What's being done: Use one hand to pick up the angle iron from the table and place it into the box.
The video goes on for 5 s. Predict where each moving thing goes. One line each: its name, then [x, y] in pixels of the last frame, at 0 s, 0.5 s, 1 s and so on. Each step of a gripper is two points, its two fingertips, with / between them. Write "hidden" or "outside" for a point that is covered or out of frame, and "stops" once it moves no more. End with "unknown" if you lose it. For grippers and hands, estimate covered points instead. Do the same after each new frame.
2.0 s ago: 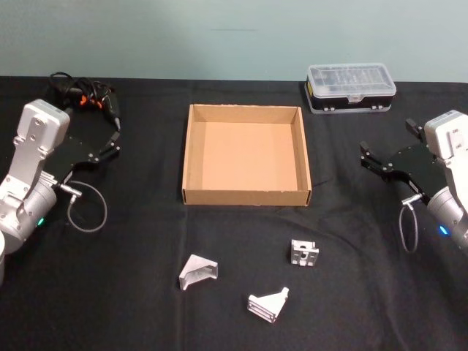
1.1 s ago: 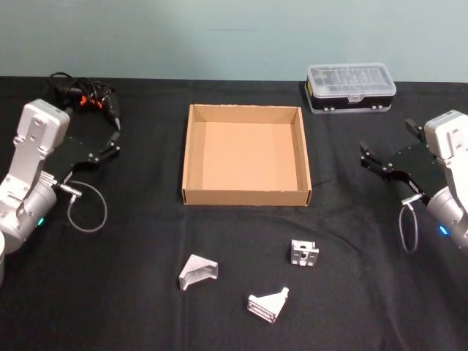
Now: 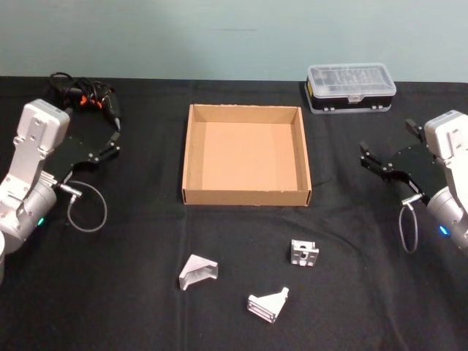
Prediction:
robot's right gripper: [364, 146]/[407, 124] [364, 146]/[407, 124] [364, 146]/[407, 124] [366, 144]/[409, 121] [361, 133]/[405, 105] [334, 164]/[367, 128] [311, 226]/[330, 180] [307, 256]/[318, 208] [303, 272]/[312, 225] [302, 278]/[310, 231] [298, 276]/[303, 243]

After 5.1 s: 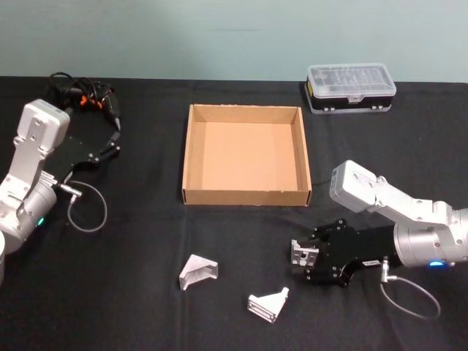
silver angle bracket with holes: [304, 254] [305, 253] [306, 209] [308, 135] [309, 92] [290, 103] [280, 116] [275, 124] [273, 132] [273, 138] [273, 144]
robot's right gripper: [298, 274]/[302, 245] [300, 261]/[301, 255] [297, 236]/[298, 231] [305, 136]/[308, 132] [303, 92]/[307, 89] [284, 105]/[288, 102] [273, 117]/[276, 114] [268, 124]/[271, 121] [266, 132]/[272, 126] [258, 135]/[278, 118] [262, 120]/[294, 93]

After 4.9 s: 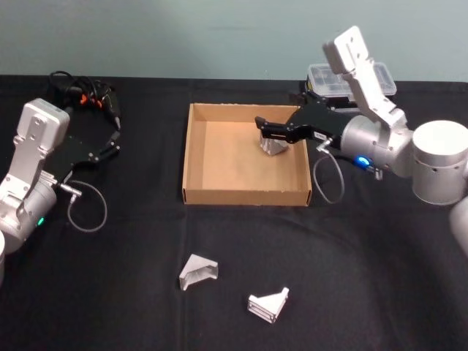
silver ribbed angle bracket: [268, 305] [268, 305] [268, 305] [268, 305] [268, 305] [268, 305] [268, 305] [268, 305] [267, 305] [267, 306] [264, 277]
robot's right gripper: [258, 123]/[290, 98] [281, 120]/[315, 89] [301, 176]/[328, 137] [297, 249]/[319, 204] [287, 302]/[306, 253] [285, 325]/[302, 273] [271, 329]/[289, 278] [267, 333]/[284, 281] [265, 332]/[281, 282] [266, 320]/[275, 292] [259, 306]/[269, 279]

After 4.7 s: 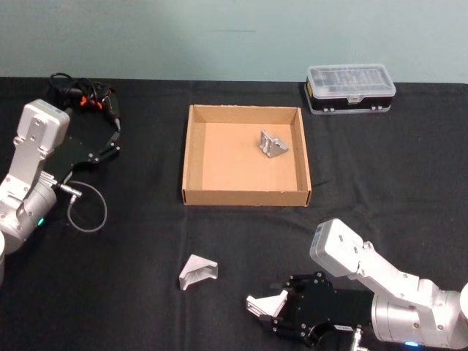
silver ribbed angle bracket: [267, 306] [261, 258] [272, 184] [281, 122] [266, 133] [251, 145] [252, 153] [258, 161] [264, 169] stops
robot's right gripper: [265, 319]/[274, 292] [255, 280]/[266, 252] [284, 168]/[299, 144] [272, 127]/[287, 107] [245, 135]/[258, 115] [243, 153]/[254, 133] [252, 164]/[263, 145] [257, 167]/[269, 148] [256, 174]/[271, 149] [258, 162]/[283, 127] [268, 160]/[296, 120]

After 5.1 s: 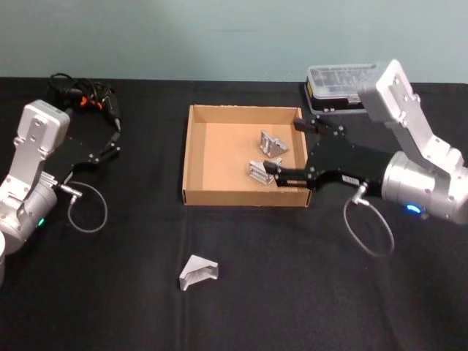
silver triangular angle bracket: [197, 271] [197, 271] [197, 271] [197, 271] [197, 271] [197, 271] [197, 271] [198, 270] [200, 267] [202, 265] [212, 224]
robot's right gripper: [268, 168]/[296, 127] [248, 238]/[270, 191] [225, 278]/[243, 228] [210, 299]/[227, 249] [206, 298]/[223, 250] [203, 292]/[221, 245] [201, 290]/[219, 243] [200, 281]/[213, 249] [205, 271]/[210, 260] [211, 268]/[213, 263] [234, 202]/[237, 197]

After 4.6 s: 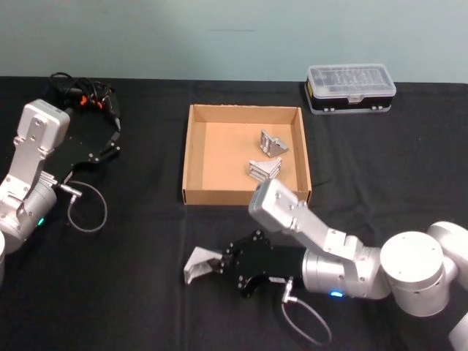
silver triangular angle bracket: [202, 264] [214, 214] [226, 165] [235, 126] [229, 133] [225, 142] [227, 156] stops
robot's right gripper: [212, 262]/[214, 257] [244, 181]/[247, 176] [264, 134]/[267, 130] [240, 126]/[242, 123] [234, 135]/[236, 131] [234, 140]/[236, 137] [232, 146]/[240, 134] [230, 140]/[250, 110] [275, 120]/[311, 88] [342, 130]/[383, 107] [351, 143]/[391, 123]

